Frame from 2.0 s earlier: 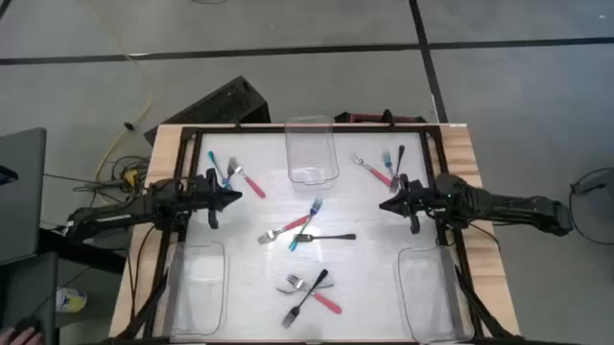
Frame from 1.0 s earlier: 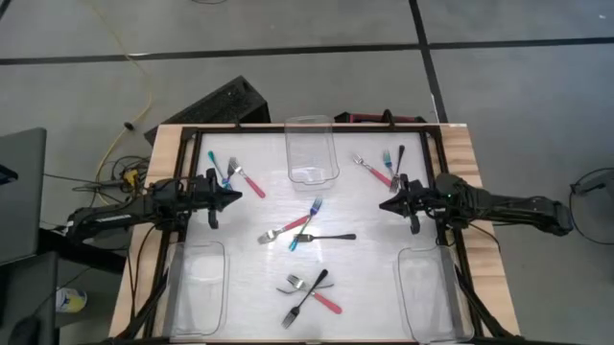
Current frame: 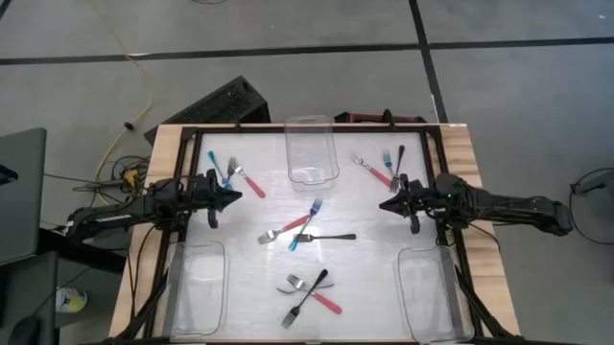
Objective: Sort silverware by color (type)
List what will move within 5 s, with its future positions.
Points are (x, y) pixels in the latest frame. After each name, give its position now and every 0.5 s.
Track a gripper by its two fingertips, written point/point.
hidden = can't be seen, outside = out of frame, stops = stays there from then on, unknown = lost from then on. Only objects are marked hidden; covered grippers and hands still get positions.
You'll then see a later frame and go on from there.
black fork: (397, 169) (397, 169) (397, 169) (397, 169) (397, 169) (397, 169) (397, 169) (397, 169) (397, 169) (397, 177) (394, 220)
robot's left gripper: (243, 195)/(243, 195) (240, 184)/(240, 184) (241, 178)/(241, 178) (263, 196)/(263, 196) (270, 195)/(270, 196) (268, 175)/(272, 185) (266, 173)/(272, 184) (267, 176)/(272, 187) (267, 182)/(272, 194) (267, 189)/(271, 201) (267, 189)/(271, 201)
robot's right gripper: (379, 207)/(378, 206) (378, 206)/(378, 205) (378, 184)/(378, 183) (355, 181)/(356, 179) (340, 186)/(341, 185) (384, 172)/(393, 170) (392, 169)/(406, 169) (395, 171)/(405, 173) (398, 174)/(399, 174) (393, 159)/(394, 160) (369, 172)/(370, 172)

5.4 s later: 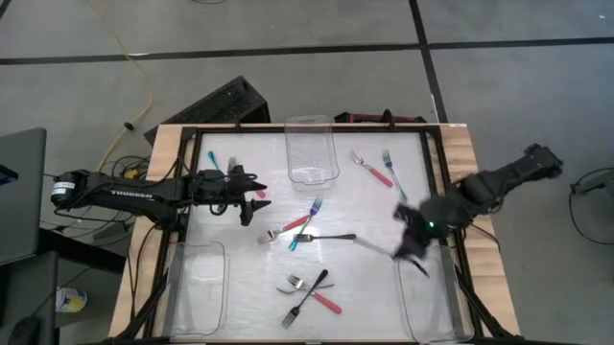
black fork: (391, 255) (458, 309) (448, 292) (439, 276) (430, 267) (424, 282) (422, 288) (421, 289) (421, 289) (423, 293) (423, 294)
clear plastic container: (434, 294) (434, 294) (434, 294) (434, 294) (433, 292) (427, 282) (426, 280) (426, 280) (426, 280) (427, 286) (427, 287)
robot's right gripper: (397, 265)/(397, 264) (467, 308)/(466, 307) (455, 297)/(455, 296) (455, 298)/(455, 297) (424, 263)/(426, 262) (422, 272)/(427, 269) (415, 274)/(427, 267) (384, 213)/(392, 209) (395, 222)/(395, 221) (398, 238)/(398, 238) (372, 214)/(372, 214)

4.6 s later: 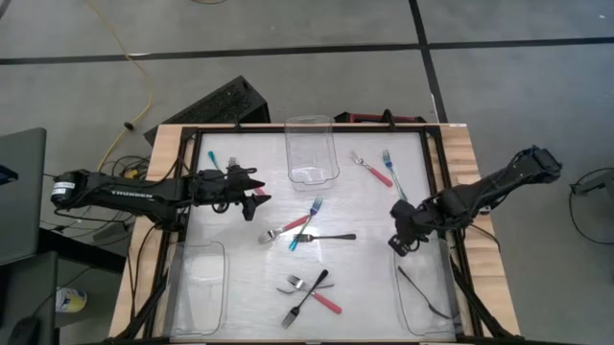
iridescent blue fork: (221, 172) (221, 172) (221, 172) (221, 172) (221, 172) (221, 172) (221, 172) hidden hidden (225, 166) (248, 144)
robot's left gripper: (266, 184)/(271, 196) (253, 182)/(260, 193) (226, 179)/(239, 183) (242, 178)/(255, 181) (230, 174)/(243, 179) (221, 170)/(235, 173) (218, 183)/(232, 182) (218, 187)/(232, 184) (225, 187)/(230, 186) (233, 179)/(237, 178) (251, 163)/(256, 163)
robot's right gripper: (395, 236)/(396, 236) (367, 210)/(367, 209) (364, 195)/(364, 195) (360, 188)/(360, 187) (356, 185)/(356, 184) (357, 197)/(357, 196) (356, 193)/(357, 192) (368, 204)/(368, 203) (375, 203)/(375, 202) stops

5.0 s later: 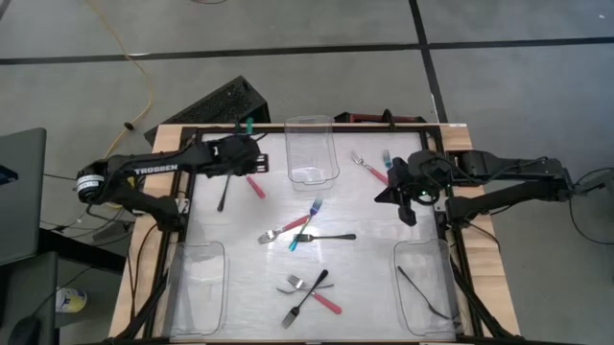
iridescent blue fork: (248, 144) (301, 134) (314, 143) (321, 157) stops
pink-handled fork: (371, 170) (371, 170) (371, 170) (371, 170) (371, 170) (371, 170) (371, 170) (371, 170) (371, 171) (372, 165) (363, 140)
robot's left gripper: (251, 163)/(256, 163) (302, 156)/(306, 156) (312, 160)/(317, 160) (309, 159)/(318, 159) (296, 148)/(306, 150) (253, 150)/(263, 157) (251, 161)/(261, 169) (256, 164)/(266, 170) (257, 168)/(267, 173) (255, 174)/(265, 180) (282, 170)/(289, 179)
robot's right gripper: (375, 201)/(375, 200) (370, 196)/(370, 195) (370, 195)/(370, 194) (369, 194)/(370, 193) (366, 191)/(366, 190) (337, 200)/(338, 199) (363, 175)/(371, 170) (364, 177)/(373, 168) (369, 176)/(372, 173) (371, 166)/(373, 164) (362, 134)/(364, 133)

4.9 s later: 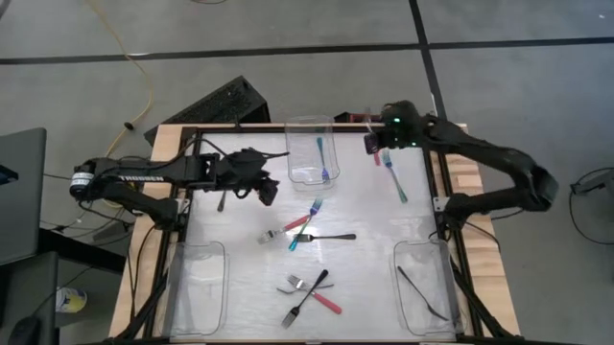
pink-handled fork: (372, 137) (327, 151) (315, 160) (313, 165) (294, 172) (237, 230) (208, 272) (201, 286) stops
robot's left gripper: (272, 173)/(280, 181) (315, 174)/(317, 184) (320, 178)/(321, 188) (320, 188)/(319, 191) (300, 188)/(300, 190) (227, 259)/(229, 261) (195, 292)/(198, 293) (188, 300)/(195, 305) (178, 305)/(189, 322) (280, 240)/(287, 258) (289, 217)/(298, 234)
robot's right gripper: (368, 138)/(370, 137) (324, 151)/(325, 149) (311, 168)/(311, 166) (310, 170)/(310, 168) (318, 180)/(316, 169) (322, 204)/(320, 188) (313, 208)/(313, 195) (309, 225)/(308, 212) (320, 260)/(318, 245) (330, 270)/(327, 251) (322, 249)/(322, 233)

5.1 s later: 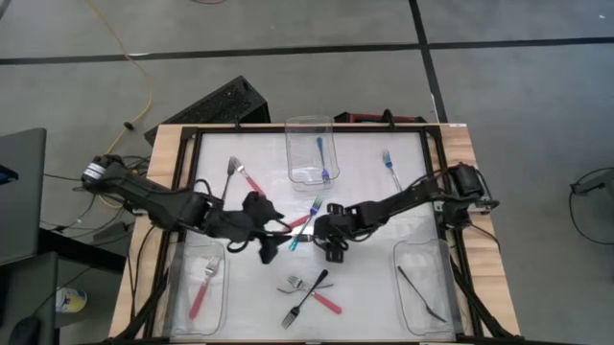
black fork: (324, 237) (323, 235) (344, 247) (379, 256) (414, 266) (426, 274) (422, 282) stops
iridescent blue fork: (306, 224) (301, 214) (300, 213) (300, 213) (300, 213) (300, 213) (300, 213) (300, 213) (300, 213) (302, 214) (308, 217)
robot's left gripper: (285, 216)/(292, 235) (252, 200)/(253, 222) (259, 215)/(257, 233) (264, 209)/(264, 226) (265, 187)/(268, 199) (264, 185)/(268, 197) (277, 208)/(280, 221) (270, 221)/(281, 232) (268, 228)/(278, 239) (267, 230)/(272, 236) (268, 222)/(272, 227)
robot's right gripper: (321, 246)/(322, 231) (322, 238)/(323, 237) (340, 246)/(340, 246) (413, 272)/(413, 272) (422, 264)/(423, 264) (425, 272)/(433, 269) (413, 272)/(425, 266) (399, 263)/(409, 256) (399, 263)/(408, 255) (396, 259)/(406, 251) (394, 258)/(404, 249)

